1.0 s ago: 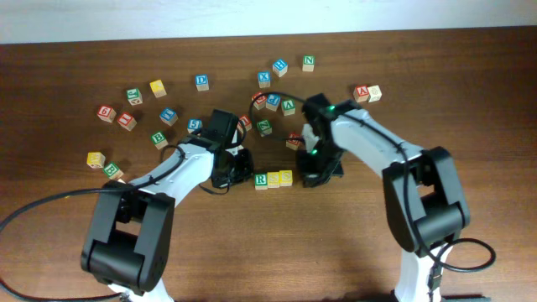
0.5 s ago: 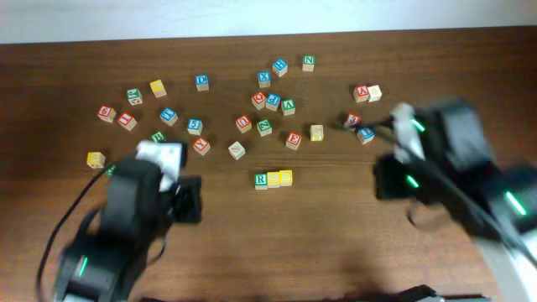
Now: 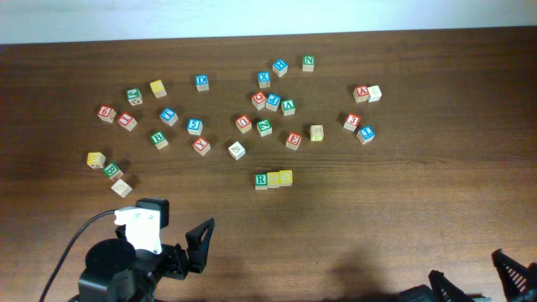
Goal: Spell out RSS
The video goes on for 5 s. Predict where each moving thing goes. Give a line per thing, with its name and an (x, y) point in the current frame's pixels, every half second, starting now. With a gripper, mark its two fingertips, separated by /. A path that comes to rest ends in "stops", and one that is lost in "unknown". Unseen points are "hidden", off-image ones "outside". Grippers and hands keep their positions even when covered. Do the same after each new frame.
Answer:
robot's left gripper: (162, 215)/(208, 222) (162, 215)/(208, 222) (162, 216)/(208, 222) (162, 216)/(208, 222) (162, 216)/(208, 222) (162, 215)/(208, 222) (162, 215)/(208, 222) (162, 216)/(208, 222) (134, 220)/(184, 223) (134, 184)/(183, 186) (141, 190)/(188, 193)
robot's right gripper: (431, 269)/(486, 253) (437, 270)/(496, 259) (373, 185)/(423, 171) (352, 191)/(394, 174) (347, 195)/(388, 177) stops

